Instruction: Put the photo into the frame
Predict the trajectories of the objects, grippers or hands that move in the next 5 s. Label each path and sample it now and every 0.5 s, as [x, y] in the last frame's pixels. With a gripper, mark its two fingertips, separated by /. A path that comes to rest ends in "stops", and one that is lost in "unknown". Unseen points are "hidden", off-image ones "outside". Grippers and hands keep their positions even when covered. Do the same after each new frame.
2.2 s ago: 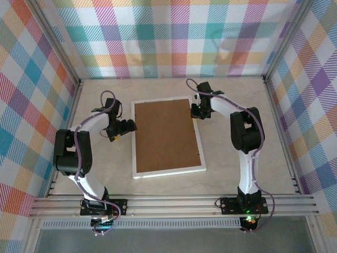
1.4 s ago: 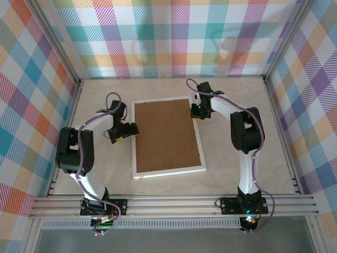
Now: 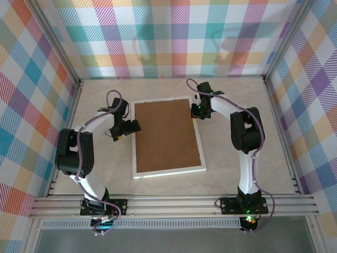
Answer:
robot's left gripper: [122, 138]/[137, 131] [121, 142]/[136, 136] [122, 143]/[137, 136] [121, 137]/[135, 130] [120, 141]/[135, 134] [122, 142]/[136, 135] [119, 138]/[134, 131] [115, 150]/[131, 143] [118, 158]/[134, 152] [122, 157]/[137, 152] [121, 155]/[137, 149]

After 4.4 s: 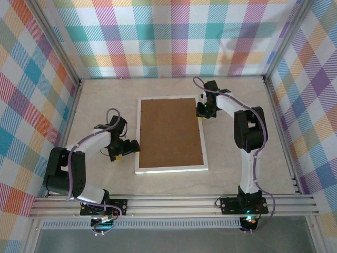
white picture frame with brown backing: [170, 134] [170, 134] [170, 134] [173, 133] [175, 132] [174, 133] [174, 133] [174, 133] [176, 133] [180, 130] [181, 129]
robot's left gripper: [121, 158]/[137, 152] [121, 154]/[137, 148] [123, 155]/[139, 150] [130, 155]/[145, 151] [131, 153]/[148, 152] [131, 148]/[149, 148] [128, 133]/[145, 127] [139, 132]/[153, 124] [144, 127]/[158, 120] [150, 102]/[163, 96] [134, 130]/[151, 124]
robot's right gripper: [199, 116]/[201, 117] [199, 116]/[201, 117] [199, 116]/[201, 117] [200, 114]/[202, 115] [200, 114]/[202, 114] [199, 114]/[204, 115] [199, 116]/[215, 119] [201, 145]/[218, 148] [192, 156]/[209, 158] [190, 139]/[207, 141] [207, 103]/[222, 107]

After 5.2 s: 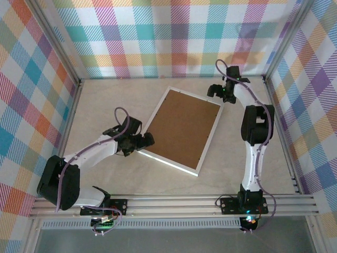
white picture frame with brown backing: [181, 129] [181, 132] [182, 137] [178, 133] [176, 131] [176, 131] [176, 131] [176, 131] [175, 130] stops
robot's left gripper: [134, 150]/[151, 142] [140, 152]/[155, 143] [135, 146]/[151, 137] [135, 114]/[150, 107] [131, 119]/[147, 114] [126, 129]/[139, 126] [128, 130]/[138, 128] [132, 129]/[138, 128] stops
robot's right gripper: [210, 95]/[225, 99] [203, 97]/[217, 101] [210, 114]/[225, 119] [203, 140]/[218, 146] [213, 118]/[225, 122] [217, 113]/[225, 115] [217, 115]/[225, 117] [217, 116]/[226, 117] [214, 115]/[223, 116] [211, 114]/[220, 114] [208, 114]/[216, 113]

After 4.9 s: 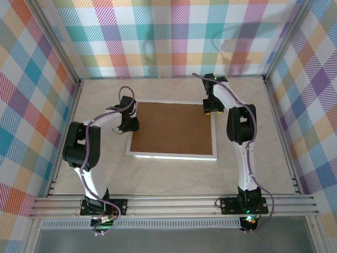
robot's right gripper: [208, 114]/[216, 113] [204, 115]/[213, 115] [215, 120]/[226, 121] [217, 137]/[227, 138] [214, 141]/[224, 141] [216, 140]/[226, 140] [215, 137]/[225, 138] [215, 140]/[225, 141] [211, 141]/[221, 142] [209, 142]/[219, 143] [209, 139]/[220, 140]

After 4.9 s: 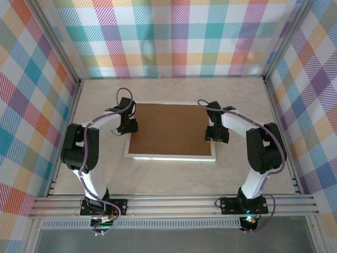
robot's left gripper: [129, 131]/[135, 130] [122, 130]/[136, 126] [114, 129]/[127, 123] [110, 126]/[123, 118] [114, 113]/[125, 109] [120, 118]/[131, 115] [122, 118]/[133, 115] [123, 117]/[134, 114] [125, 118]/[135, 116] stops
robot's right gripper: [209, 141]/[220, 142] [205, 119]/[215, 121] [208, 122]/[215, 123] [211, 123]/[211, 123] stops

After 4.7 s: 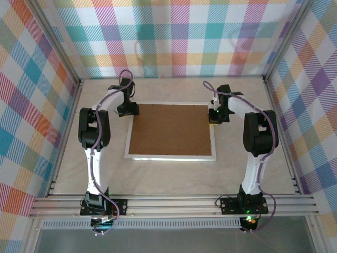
robot's left gripper: [127, 117]/[136, 116] [129, 118]/[140, 118] [115, 122]/[129, 118] [111, 151]/[125, 146] [114, 150]/[127, 144] [116, 149]/[130, 144] [119, 147]/[133, 145] [119, 145]/[133, 145] [118, 132]/[134, 129] [123, 146]/[139, 138] [134, 144]/[147, 137]
robot's right gripper: [210, 123]/[211, 123] [210, 123]/[211, 124] [209, 123]/[210, 123] [209, 123]/[210, 123] [209, 123]/[210, 123] [209, 123]/[210, 123] [209, 122]/[210, 122] [209, 122]/[210, 123] [207, 122]/[219, 123] [204, 129]/[217, 131] [205, 123]/[218, 125]

